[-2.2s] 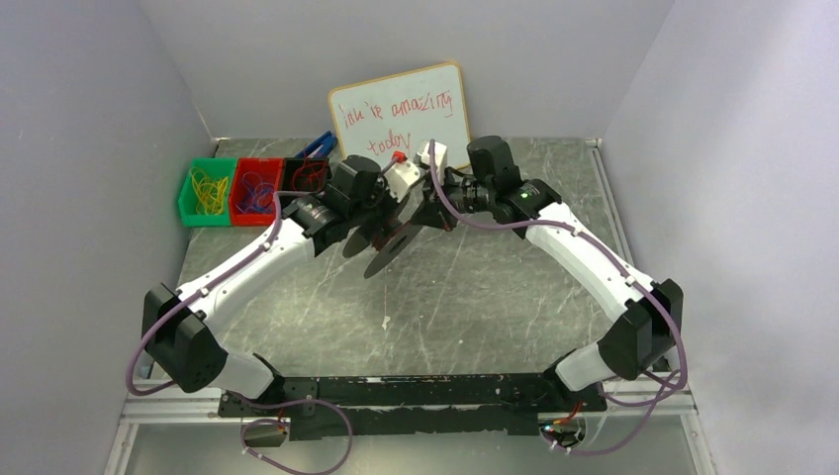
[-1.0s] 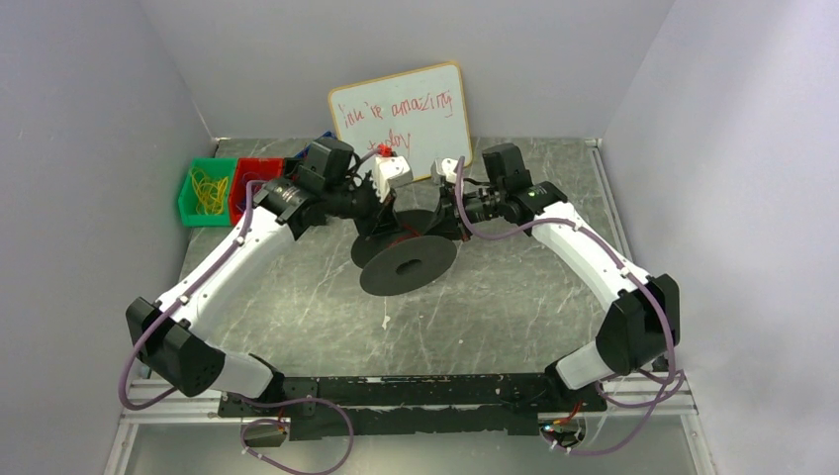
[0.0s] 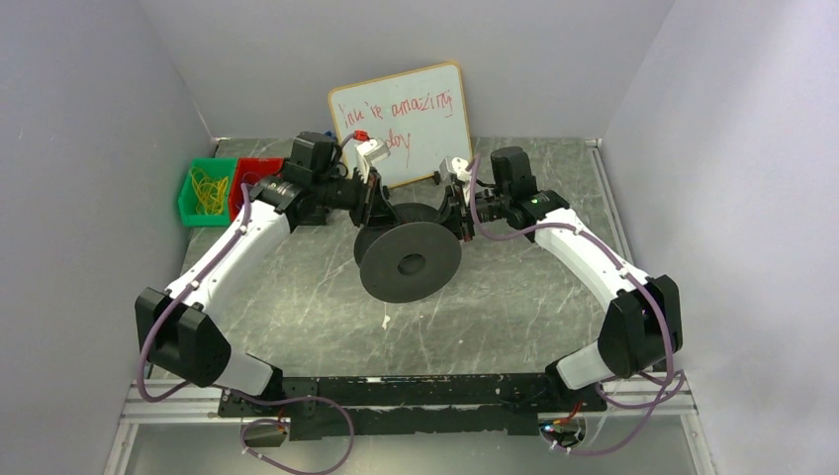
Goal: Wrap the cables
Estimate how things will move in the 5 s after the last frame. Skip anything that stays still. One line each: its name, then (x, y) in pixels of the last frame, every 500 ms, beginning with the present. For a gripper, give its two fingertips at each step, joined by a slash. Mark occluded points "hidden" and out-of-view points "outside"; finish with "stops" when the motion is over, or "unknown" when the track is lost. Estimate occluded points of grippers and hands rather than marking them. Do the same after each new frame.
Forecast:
black spool: (408, 253) (414, 254) (415, 254) (413, 252) (417, 249) (426, 240) (430, 236) (423, 241) (413, 245) (395, 249) (379, 256)
robot's left gripper: (399, 220)/(400, 221) (405, 222)/(406, 223) (405, 219)/(406, 220) (410, 226)/(410, 227) (419, 221)/(419, 222) (414, 202)/(422, 212) (413, 199)/(422, 210) (409, 205)/(418, 217) (406, 199)/(418, 215) (395, 182)/(410, 201) (372, 207)/(383, 218)
robot's right gripper: (423, 235)/(423, 235) (425, 233)/(425, 233) (426, 230)/(426, 230) (428, 237)/(428, 237) (434, 234)/(434, 234) (452, 230)/(452, 230) (453, 231)/(453, 231) (456, 237)/(458, 234) (459, 225)/(462, 220) (460, 231)/(466, 215) (419, 257)/(421, 233)

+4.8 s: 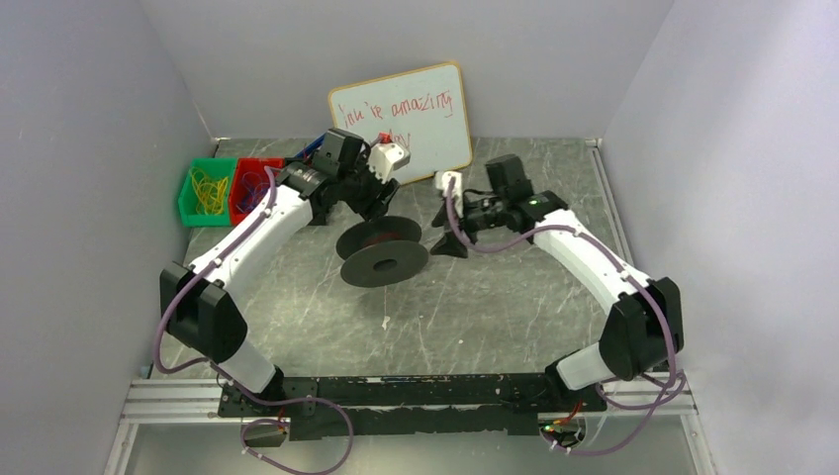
black spool: (381, 252) (376, 263) (372, 283) (369, 307) (366, 328) (371, 320) (376, 312) (382, 303) (396, 289) (410, 275) (422, 262)
robot's left gripper: (372, 196)/(387, 212) (369, 214)/(381, 227) (363, 199)/(378, 212) (361, 199)/(377, 212) (303, 193)/(329, 206) (251, 206)/(281, 213) (242, 204)/(273, 210) (258, 199)/(287, 206) (281, 174)/(307, 183) (281, 144)/(307, 148) (284, 142)/(307, 141)
robot's right gripper: (431, 251)/(433, 226) (420, 247)/(423, 222) (408, 261)/(412, 228) (406, 310)/(401, 276) (391, 346)/(374, 310) (388, 359)/(369, 326) (394, 365)/(374, 331) (398, 332)/(388, 305) (428, 298)/(421, 270) (432, 277)/(427, 240) (444, 272)/(445, 236)

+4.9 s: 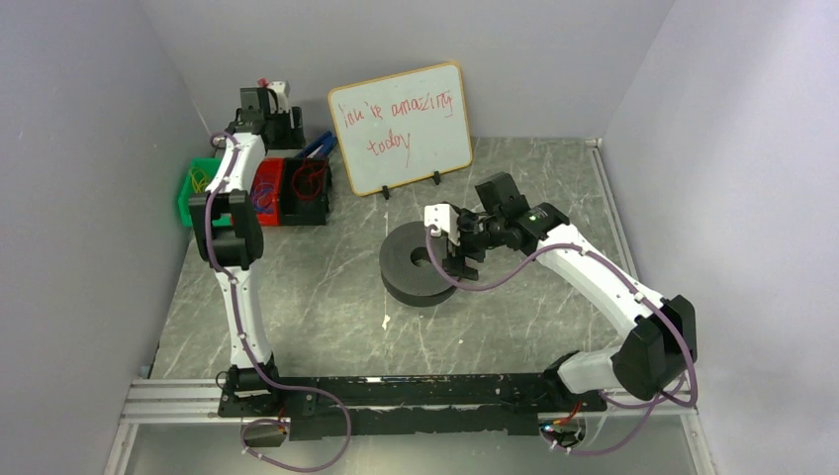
thin red cable: (308, 180) (308, 180) (308, 180) (311, 182) (320, 188) (328, 193) (337, 199) (345, 205) (353, 210) (362, 216) (372, 220)
robot's left gripper: (282, 143)/(306, 142) (295, 142)/(317, 142) (300, 147)/(313, 148) (304, 141)/(304, 141) (251, 37)/(251, 37) (267, 20)/(267, 20) (284, 35)/(284, 35) (289, 43)/(289, 43) (320, 86)/(320, 86) (340, 95)/(340, 95) (340, 92)/(340, 92)
robot's right gripper: (444, 273)/(444, 237) (444, 268)/(445, 232) (445, 267)/(447, 231) (446, 263)/(449, 227) (444, 250)/(452, 212) (425, 229)/(430, 186) (368, 251)/(365, 208) (336, 203)/(345, 165) (336, 171)/(352, 131) (332, 173)/(350, 138) (343, 156)/(343, 156)

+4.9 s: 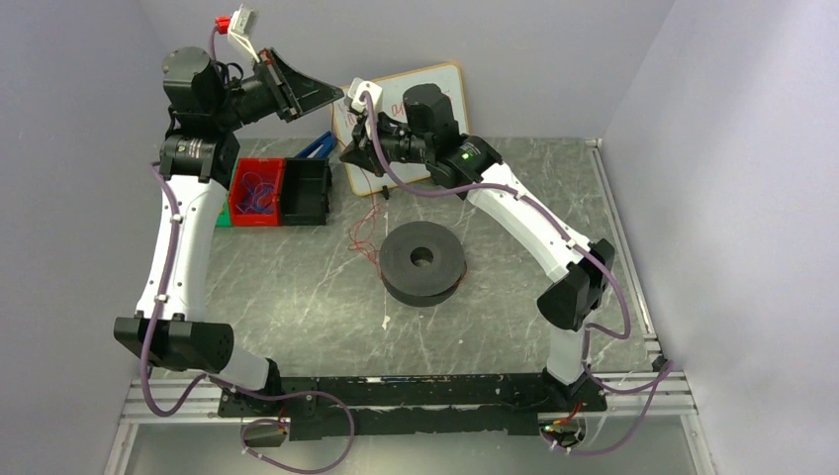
thin red cable: (368, 220) (385, 218) (402, 215) (419, 212) (437, 209) (454, 206) (471, 204) (488, 201) (505, 198) (522, 195) (539, 192)
robot's left gripper: (341, 91)/(341, 91) (307, 87)/(329, 83) (325, 152)/(347, 156) (382, 166)/(397, 193) (421, 194)/(424, 224) (434, 210)/(436, 237) (436, 200)/(442, 224) (432, 189)/(442, 205) (426, 204)/(426, 204) (349, 173)/(349, 173) (326, 166)/(344, 176)
robot's right gripper: (341, 156)/(341, 156) (359, 137)/(359, 137) (400, 100)/(400, 100) (433, 90)/(433, 90) (444, 86)/(444, 86) (449, 87)/(449, 87) (449, 89)/(449, 89) (451, 88)/(451, 88) (474, 70)/(474, 70) (556, 50)/(556, 50) (564, 56)/(564, 56)

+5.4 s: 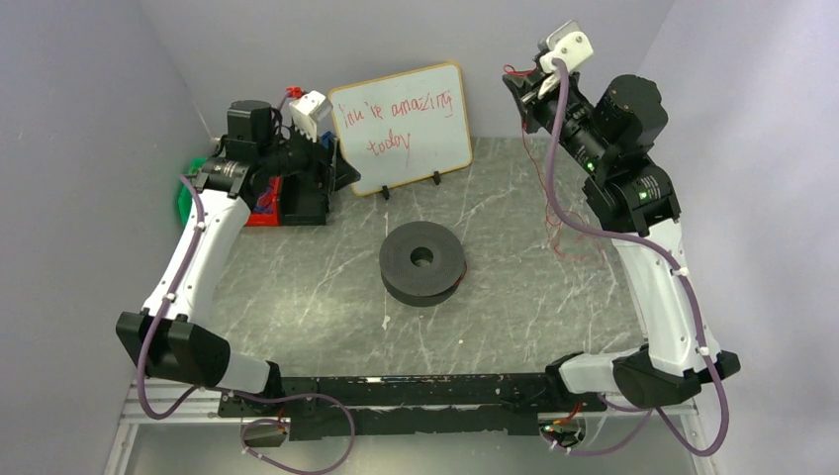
thin red cable: (552, 190) (548, 195) (544, 200) (540, 204) (535, 209) (531, 214) (527, 219) (523, 223) (519, 228) (515, 233) (511, 237)
robot's left gripper: (337, 161)/(360, 176) (400, 176)/(412, 201) (403, 207)/(415, 231) (431, 202)/(445, 220) (448, 231)/(457, 244) (436, 243)/(447, 260) (436, 225)/(450, 246) (448, 227)/(459, 249) (473, 247)/(474, 249) (375, 199)/(375, 199) (341, 190)/(341, 190)
robot's right gripper: (506, 75)/(506, 75) (500, 79)/(500, 79) (505, 75)/(505, 75) (505, 76)/(505, 76) (502, 80)/(502, 80) (524, 65)/(524, 65) (526, 64)/(526, 64) (525, 68)/(525, 68) (525, 70)/(525, 70) (608, 41)/(608, 41) (640, 47)/(640, 47)

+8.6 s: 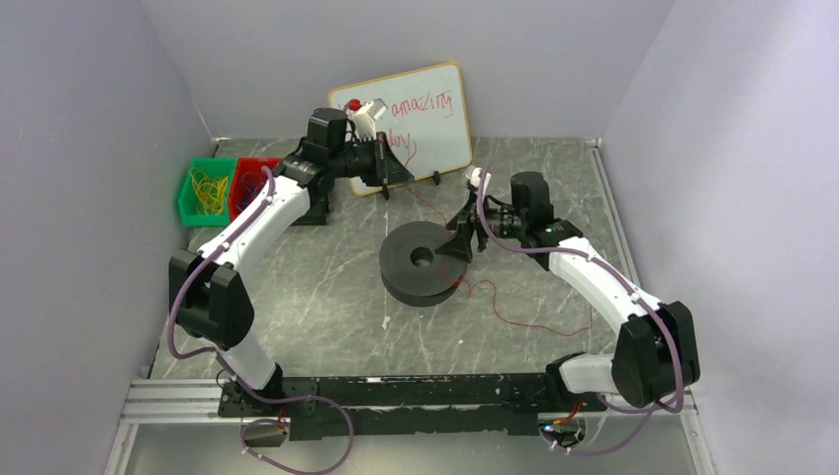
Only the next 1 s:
thin red cable: (481, 272) (482, 277) (482, 300)
robot's left gripper: (412, 178)/(412, 178) (391, 191)/(391, 191) (383, 254)/(383, 254)
robot's right gripper: (436, 249)/(446, 227) (452, 259)/(453, 257) (455, 314)/(455, 314)

